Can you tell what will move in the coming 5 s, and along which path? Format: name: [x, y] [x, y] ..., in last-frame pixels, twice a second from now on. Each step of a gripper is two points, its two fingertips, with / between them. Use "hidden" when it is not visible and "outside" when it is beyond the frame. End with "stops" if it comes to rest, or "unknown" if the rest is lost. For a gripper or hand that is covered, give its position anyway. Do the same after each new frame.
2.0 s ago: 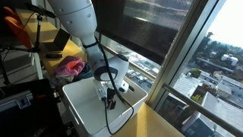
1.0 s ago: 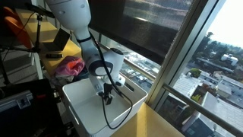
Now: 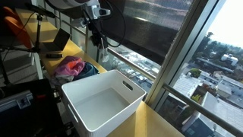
small translucent white wrapper: [104, 56] [92, 57] hidden hidden hidden hidden hidden hidden hidden hidden hidden
pink and orange garment: [70, 67] [70, 67] [70, 67] [70, 67] [70, 67] [70, 67] [73, 64] [77, 60] [80, 57] [100, 35] [115, 25]
light grey garment: [66, 77] [66, 77] [66, 77] [66, 77] [66, 77] [66, 77] [68, 75] [69, 74] [71, 72] [90, 61] [106, 62]
gripper: [102, 52]/[102, 52] [91, 53]/[91, 53] [86, 53]/[82, 52] [79, 50]/[72, 49] [80, 52]/[73, 50] [80, 64]/[73, 61] [81, 74]/[76, 71] [79, 70]/[78, 69] [84, 53]/[84, 53] [104, 30]/[103, 30] [130, 7]/[129, 7]

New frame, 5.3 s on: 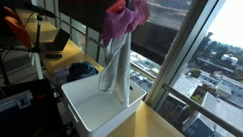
pink and orange garment: [125, 19] [111, 80] [102, 108] [99, 112] stops
light grey garment: [116, 63] [105, 99] [102, 105] [103, 102] stops
dark teal garment: [84, 71] [84, 71] [84, 71] [84, 71] [84, 71] [84, 72] [84, 72] [88, 69] [94, 64] [101, 61] [108, 62]
gripper: [130, 10]/[129, 10] [121, 40]/[119, 38] [113, 49]/[109, 44] [96, 49]/[90, 45] [88, 63]/[81, 60] [85, 75]/[78, 73] [86, 80]/[80, 78] [87, 78]/[85, 77] [95, 65]/[94, 64] [111, 43]/[110, 42] [124, 34]/[123, 33]

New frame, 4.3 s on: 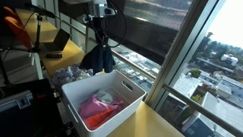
dark teal garment: [98, 60] [106, 61] [113, 62] [101, 106] stops
lavender patterned garment: [74, 74] [74, 74] [75, 73] [75, 73] [75, 73] [75, 73] [75, 73] [75, 74] [75, 74] [76, 68] [87, 53]
cream knit garment: [75, 80] [75, 80] [75, 80] [75, 80] [75, 80] [75, 80] [75, 80] [76, 81] [76, 80] [79, 72] [89, 57]
gripper: [104, 51]/[104, 50] [123, 30]/[122, 30] [119, 46]/[118, 45] [112, 44]/[107, 42] [89, 46]/[83, 43] [79, 60]/[73, 56] [79, 73]/[72, 69] [81, 81]/[74, 77] [77, 81]/[73, 79] [78, 65]/[77, 64] [92, 40]/[91, 40]

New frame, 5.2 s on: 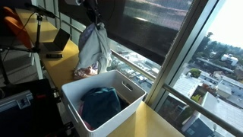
lavender patterned garment: [93, 46] [112, 28] [127, 34] [117, 59] [107, 83] [103, 92] stops
cream knit garment: [95, 51] [115, 33] [127, 42] [117, 70] [107, 98] [103, 110] stops
gripper: [99, 29]/[98, 29] outside [138, 1]/[136, 1] [130, 24]/[129, 24] [128, 32]/[123, 29] [112, 28]/[105, 25] [93, 43]/[86, 39] [87, 55]/[79, 52] [95, 65]/[87, 63] [95, 73]/[88, 70] [92, 77]/[88, 74]

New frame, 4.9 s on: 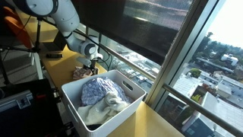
pale pink garment: [85, 73] [89, 68] [94, 63] [114, 57] [134, 51] [127, 71] [121, 91] [119, 94] stops
gripper: [92, 77]/[88, 74] [89, 69]/[87, 69] [97, 53]/[96, 52] [118, 33]/[117, 33] [140, 33]/[138, 33] [136, 46]/[134, 45] [132, 50]/[128, 46] [113, 44]/[107, 40] [90, 52]/[81, 49] [78, 55]/[64, 52] [76, 64]/[60, 62]

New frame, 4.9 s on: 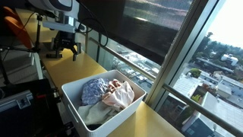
red plush radish: hidden hidden hidden hidden hidden hidden [73, 76] [86, 52] [104, 46] [117, 55] [113, 76]
gripper: [74, 61]/[59, 58] [82, 72]/[66, 71] [84, 82]/[70, 83] [84, 87]/[70, 89] [78, 96]/[63, 96] [73, 98]/[65, 98] [70, 76]/[67, 76] [81, 52]/[77, 52] [100, 46]/[96, 46] [116, 56]/[113, 55] [120, 58]/[111, 55]

